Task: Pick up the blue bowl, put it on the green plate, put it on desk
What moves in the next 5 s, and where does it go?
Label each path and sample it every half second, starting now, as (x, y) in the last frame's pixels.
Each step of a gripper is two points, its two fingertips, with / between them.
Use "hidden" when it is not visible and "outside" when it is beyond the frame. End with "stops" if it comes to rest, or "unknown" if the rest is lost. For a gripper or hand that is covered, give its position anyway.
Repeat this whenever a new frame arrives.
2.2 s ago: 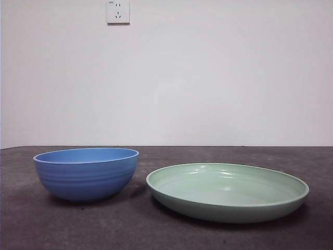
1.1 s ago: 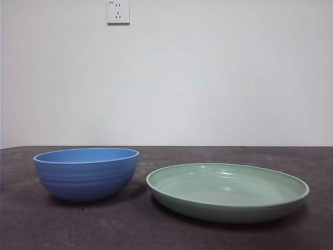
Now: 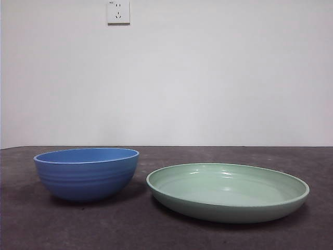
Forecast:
blue bowl: (86, 174) (86, 174) (86, 174) (86, 174) (86, 174) (86, 174) (86, 174) (85, 174) (87, 147) (143, 104) (188, 125)
left gripper: outside outside outside (23, 5)/(1, 51) (59, 40)/(9, 85) (65, 111)/(10, 143) (71, 155)/(18, 178) (58, 168)/(33, 177) (53, 143)/(44, 145) (106, 106)/(99, 108) (148, 124)/(141, 126)

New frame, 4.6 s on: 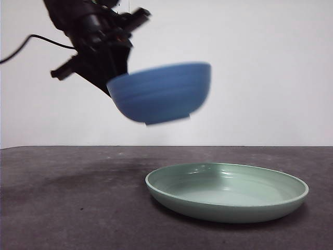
blue bowl: (159, 93) (196, 135) (224, 169) (220, 174) (220, 174) (220, 174) (220, 174) (220, 174) (218, 174) (215, 174) (214, 175)
left gripper: (122, 98)/(114, 100) (156, 131)/(149, 133) (184, 158)/(175, 160) (200, 154)/(168, 161) (186, 85)/(138, 94) (93, 37)/(54, 64) (28, 4)/(0, 44) (17, 2)/(0, 44) stops
right gripper: outside outside outside outside outside outside outside outside (298, 116)/(330, 134) (272, 169)/(318, 185) (281, 190)/(295, 194)

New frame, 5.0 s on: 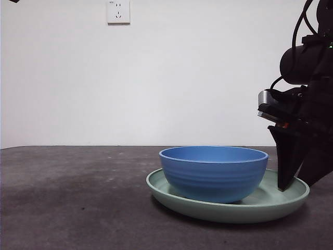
blue bowl: (214, 174) (212, 175) (194, 153) (151, 131) (130, 152) (128, 172) stops
green plate: (227, 193) (227, 194) (207, 171) (160, 149) (140, 170) (138, 190) stops
right gripper: (281, 190)/(296, 194) (280, 187)/(290, 188) (261, 164)/(269, 164) (220, 146)/(227, 147) (202, 165)/(210, 165) (197, 180)/(212, 186) (207, 158)/(245, 173) (264, 83)/(300, 104) (309, 27)/(332, 49) outside outside

